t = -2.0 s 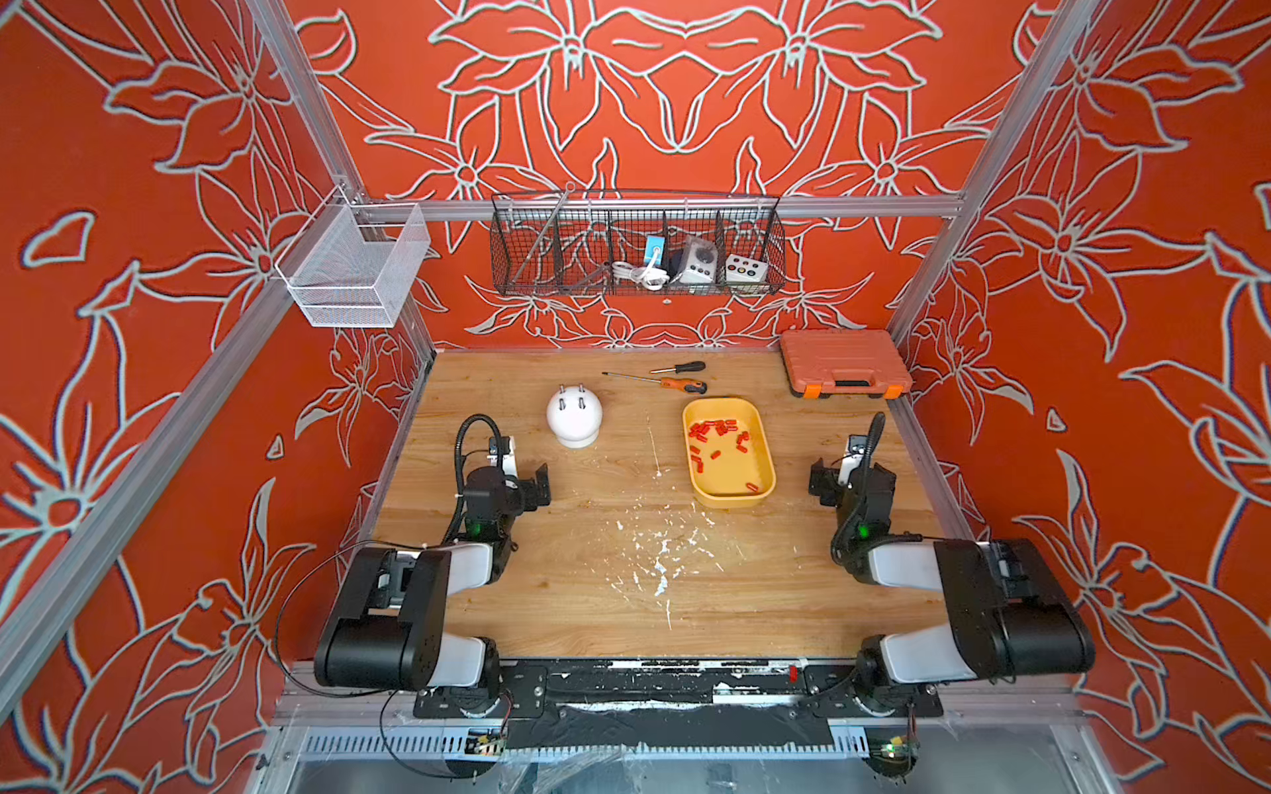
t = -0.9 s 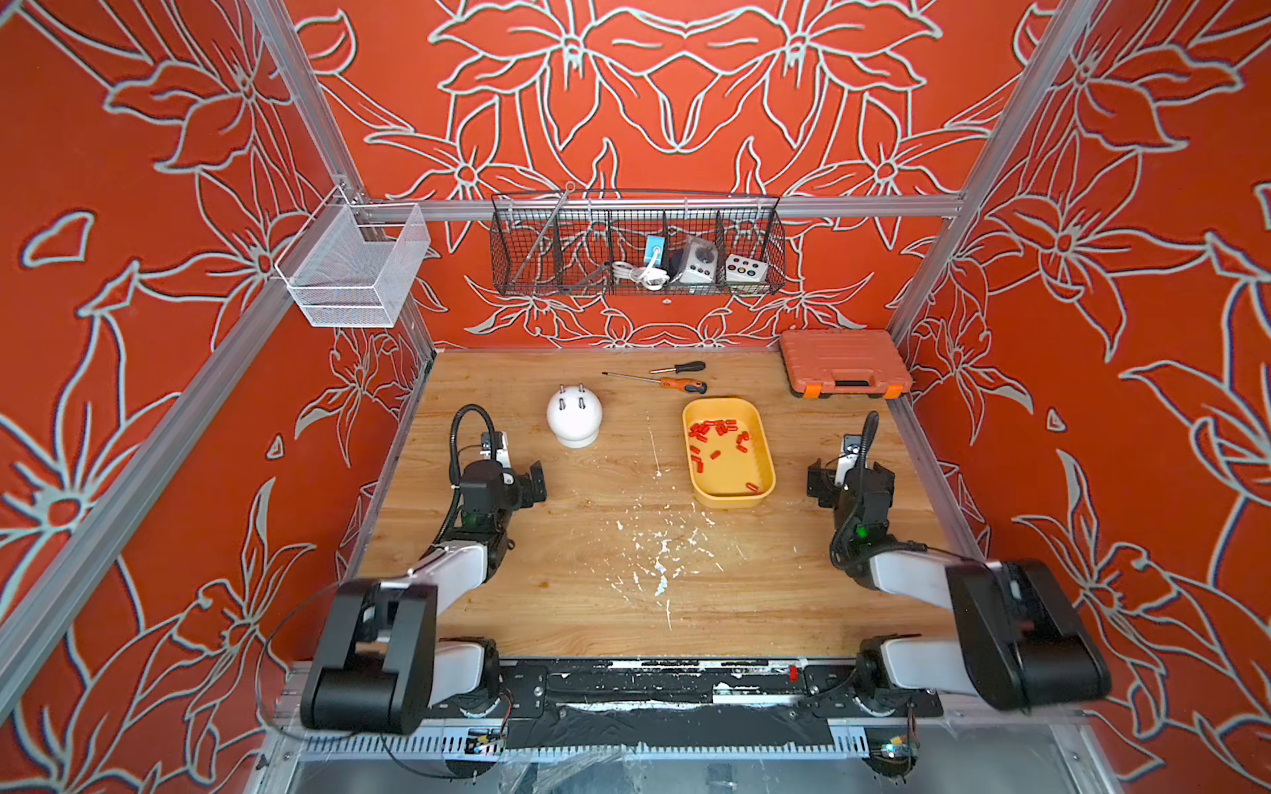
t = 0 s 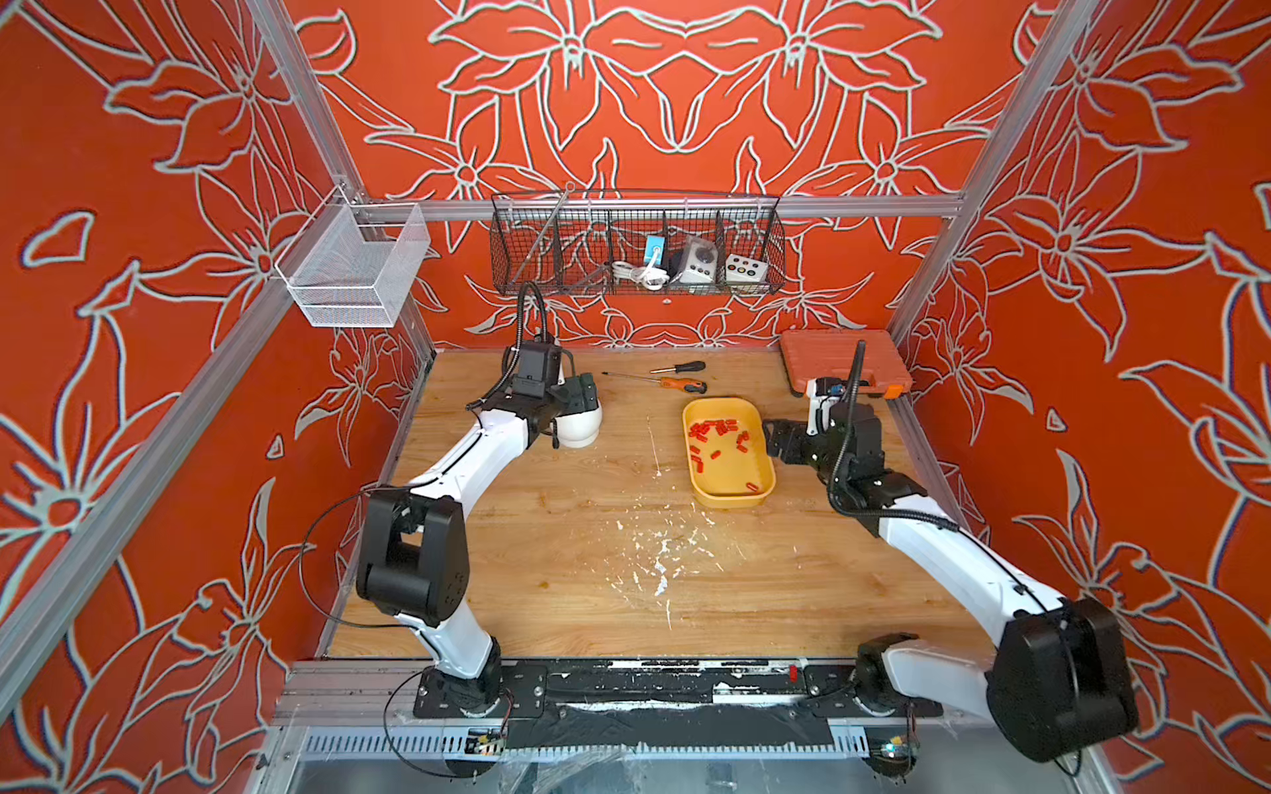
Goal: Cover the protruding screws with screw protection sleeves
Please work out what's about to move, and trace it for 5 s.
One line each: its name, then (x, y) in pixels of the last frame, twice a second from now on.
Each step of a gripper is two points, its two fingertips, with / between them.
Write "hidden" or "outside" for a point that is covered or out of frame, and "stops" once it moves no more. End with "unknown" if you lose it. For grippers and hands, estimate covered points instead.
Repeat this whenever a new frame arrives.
white dome with screws: (574, 415) (574, 415) (574, 415) (576, 417) (591, 435) (607, 452) (624, 468) stops
left gripper: (594, 401)/(588, 373) (600, 405)/(600, 377) (598, 409)/(598, 381) (598, 413)/(596, 385) (616, 429)/(615, 401) (632, 446)/(630, 418) (649, 463)/(645, 435) (639, 479)/(627, 466) (630, 495)/(609, 497) (621, 507)/(593, 522) (620, 502)/(590, 520)
right gripper: (770, 451)/(767, 421) (761, 468)/(755, 439) (761, 468)/(755, 439) (761, 468)/(755, 439) (760, 468)/(754, 439) (759, 468)/(754, 439) (759, 468)/(753, 439) (744, 461)/(738, 436) (729, 454)/(723, 433) (718, 448)/(712, 431) (723, 445)/(719, 435)

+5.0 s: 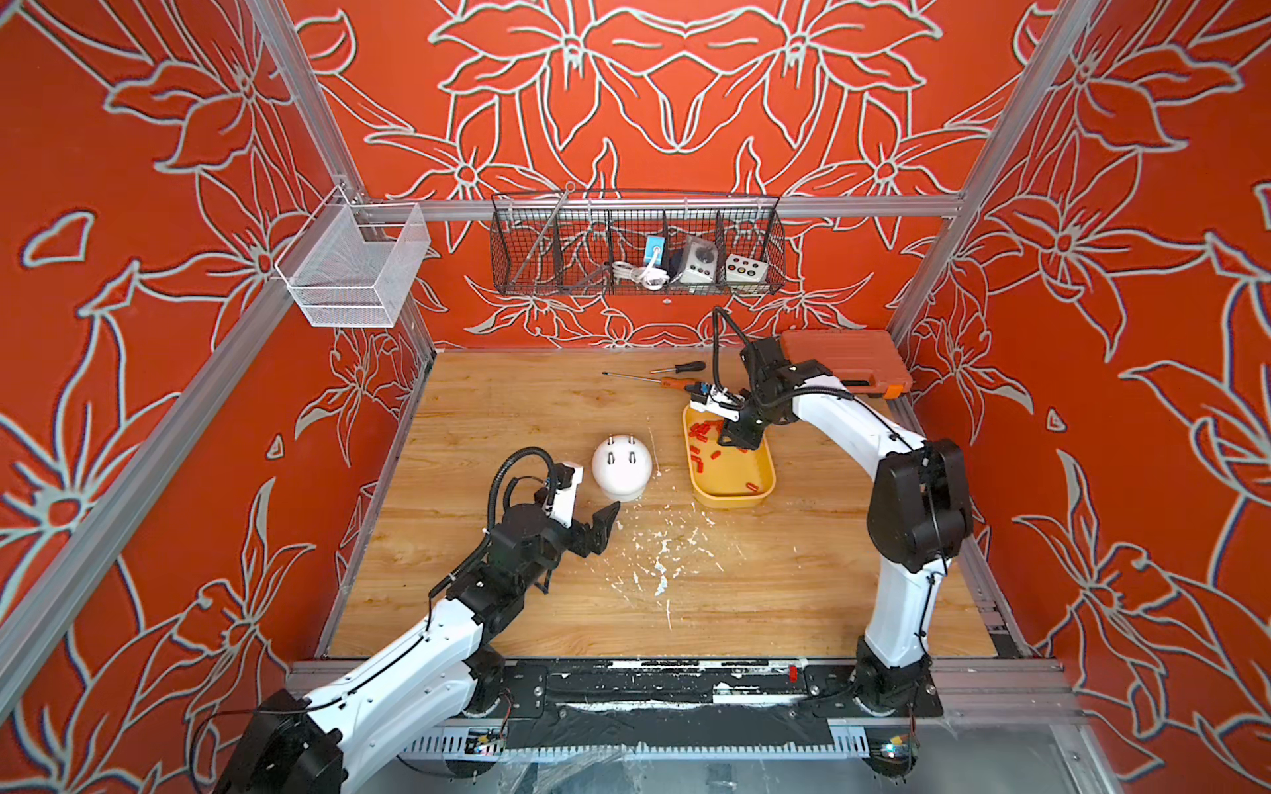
red screw sleeve: (715, 455) (715, 455) (715, 455) hidden hidden hidden hidden (675, 459) (674, 496) (678, 539) (674, 559)
left gripper: (620, 502)/(590, 520) (618, 503)/(590, 520) (618, 505)/(590, 520) (618, 506)/(590, 520) (618, 506)/(590, 520) (620, 506)/(590, 519) (624, 505)/(591, 512) (629, 509)/(597, 491) (616, 524)/(582, 502) (599, 532)/(562, 511) (600, 532)/(561, 513)
right gripper: (723, 445)/(719, 435) (721, 453)/(717, 444) (718, 461)/(715, 451) (714, 459)/(712, 452) (710, 453)/(708, 449) (707, 440)/(705, 436) (700, 421)/(699, 417) (678, 452)/(677, 448) (672, 495)/(672, 491) (676, 538)/(675, 534) (672, 559)/(670, 555)

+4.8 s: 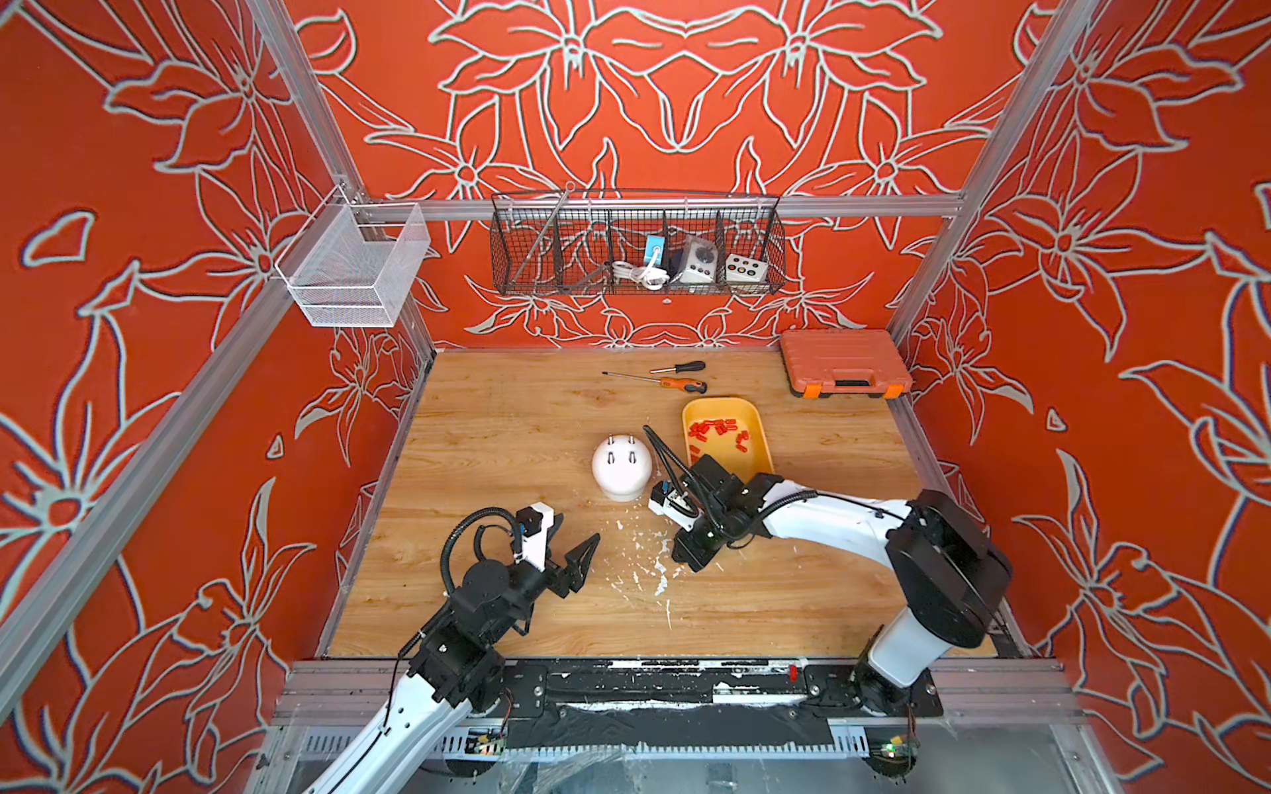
left gripper: (600, 534)/(562, 514) (600, 530)/(560, 510) (598, 530)/(560, 510) (598, 530)/(560, 510) (598, 530)/(560, 510) (598, 530)/(560, 510) (598, 530)/(560, 510) (600, 532)/(563, 511) (614, 543)/(584, 516) (636, 562)/(623, 522) (652, 578)/(647, 540)

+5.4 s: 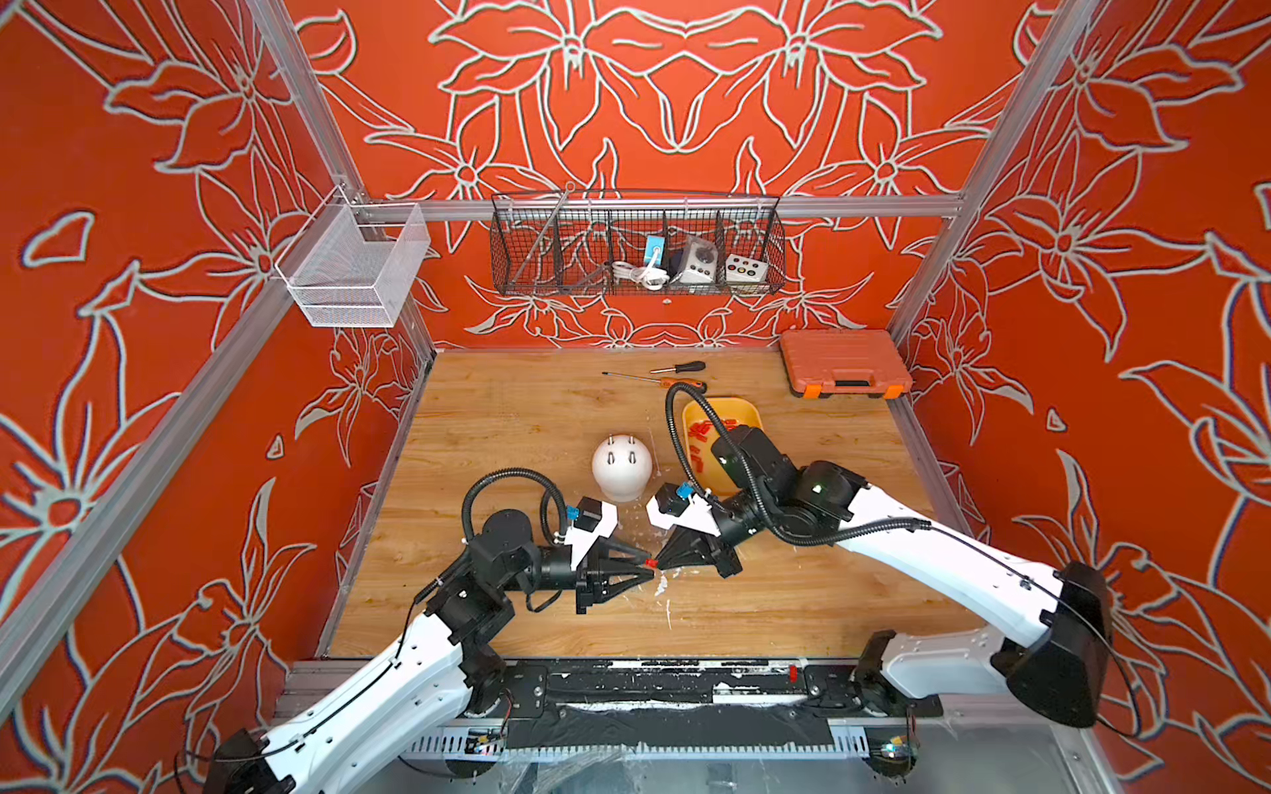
red screw sleeve: (651, 564) (653, 558) (629, 474) (632, 462) stops
left gripper: (653, 574)/(651, 556) (653, 560)/(653, 554) (627, 478)/(625, 474) (630, 466)/(628, 460) (632, 465)/(628, 459) (633, 467)/(630, 462) (633, 470)/(630, 464) (633, 471)/(630, 465) (633, 472)/(632, 466) (633, 472)/(632, 466) (635, 485)/(624, 470)
right gripper: (655, 566)/(653, 560) (657, 560)/(655, 554) (667, 491)/(674, 470) (653, 452)/(656, 434) (639, 461)/(639, 441) (633, 467)/(632, 451) (632, 468)/(630, 451) (634, 469)/(632, 451) stops

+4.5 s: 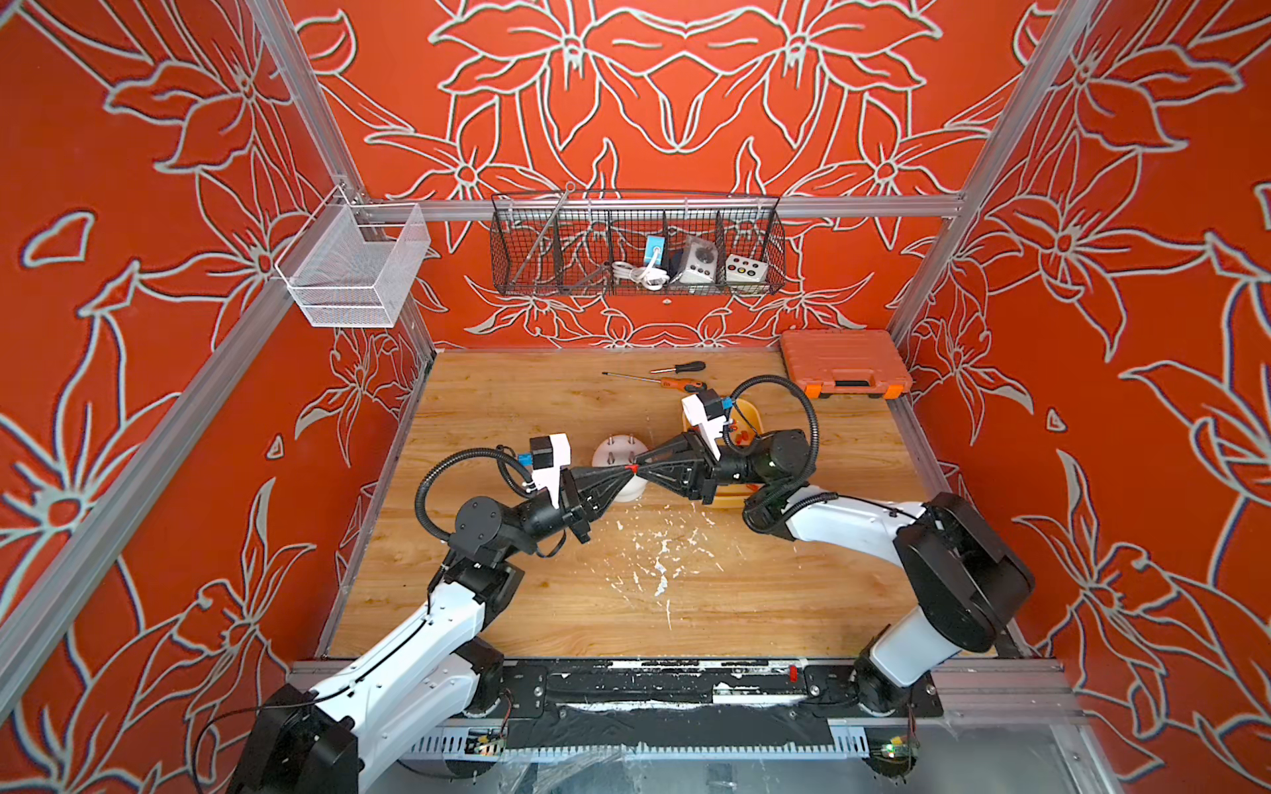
red screw sleeve: (635, 468) (637, 461) (641, 455) (658, 472) (658, 525) (649, 534) (642, 537) (639, 535) (644, 505) (653, 448) (651, 446)
left gripper: (633, 472)/(632, 466) (635, 486)/(624, 470) (635, 502)/(616, 478) (635, 531)/(611, 502) (647, 550)/(627, 515) (651, 553)/(636, 521) (651, 551)/(638, 522) (651, 549)/(638, 521) (615, 524)/(608, 491) (563, 482)/(564, 448) (586, 482)/(587, 456)
right gripper: (638, 470)/(638, 461) (641, 463)/(641, 455) (647, 457)/(647, 451) (662, 473)/(662, 467) (662, 523)/(661, 518) (653, 532)/(651, 528) (646, 535)/(644, 531) (643, 533)/(641, 529) (648, 504)/(646, 499) (655, 448)/(653, 443) (652, 445)/(649, 441)

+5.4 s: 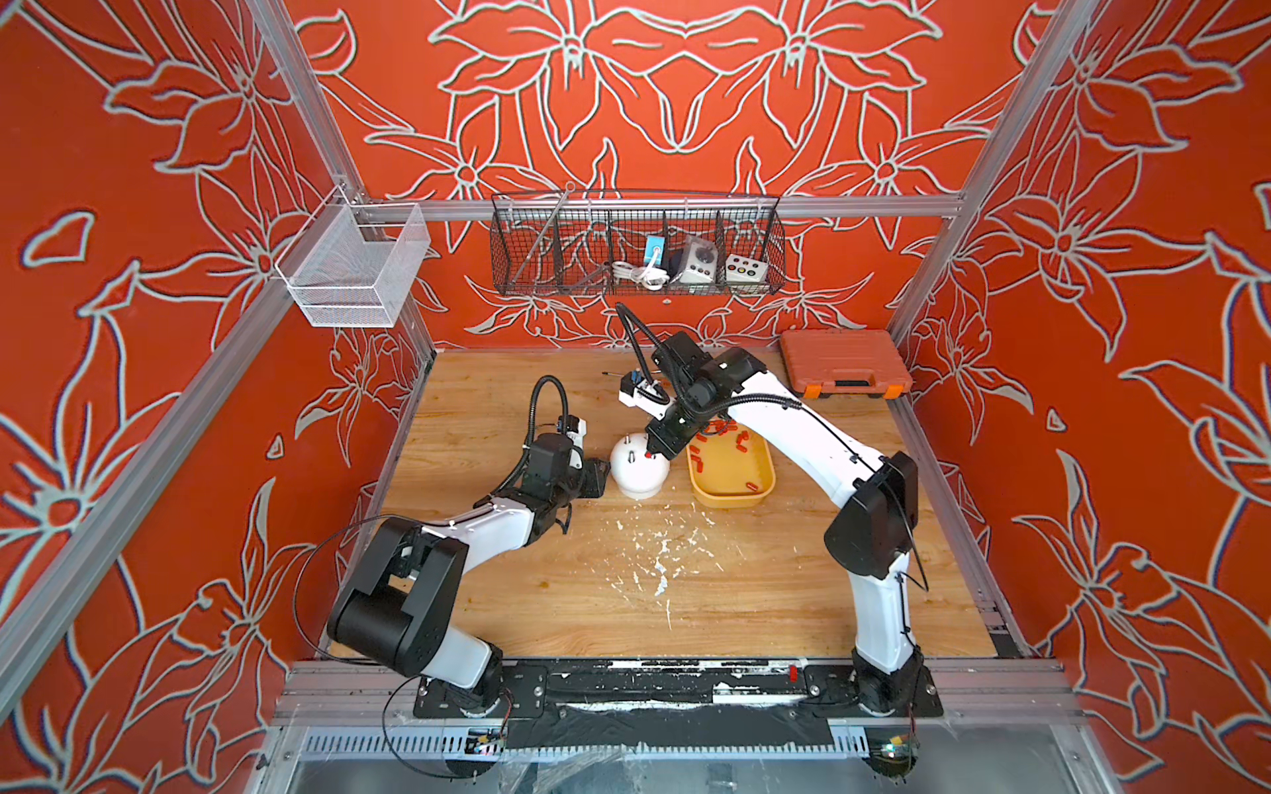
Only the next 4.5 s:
left gripper: (606, 486)/(608, 463) (590, 506)/(598, 480) (598, 492)/(570, 484) stops

